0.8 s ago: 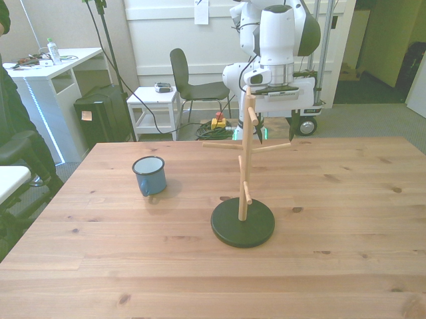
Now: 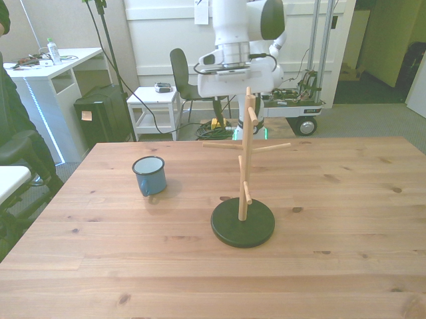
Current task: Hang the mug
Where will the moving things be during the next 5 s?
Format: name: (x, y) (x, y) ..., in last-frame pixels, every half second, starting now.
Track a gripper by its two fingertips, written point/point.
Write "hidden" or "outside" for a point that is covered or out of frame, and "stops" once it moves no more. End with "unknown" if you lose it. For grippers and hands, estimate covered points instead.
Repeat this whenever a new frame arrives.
blue enamel mug: (150, 176) (150, 176) (150, 176) (150, 176) (150, 176) (150, 176) (150, 176) (150, 176) (152, 177) (156, 178) (160, 177)
robot gripper: (223, 131)/(256, 132) (187, 134)/(217, 132) (150, 136)/(178, 133) (142, 145)/(168, 143) (134, 153)/(157, 153) (132, 163)/(154, 162) (133, 172)/(155, 171) (134, 177)/(154, 175) (137, 179)/(152, 177) (142, 179)/(150, 178) (145, 176)/(150, 175)

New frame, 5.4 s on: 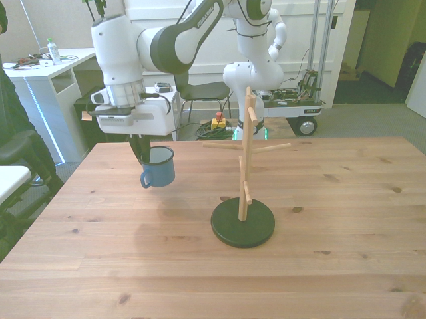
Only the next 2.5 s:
blue enamel mug: (158, 167) (169, 142) (192, 129) (214, 124) (214, 131) (214, 137)
robot gripper: (142, 165)/(147, 163) (151, 138)/(157, 136) (172, 129)/(178, 127) (194, 126)/(199, 124) (195, 132)/(200, 130) (196, 138)/(200, 136)

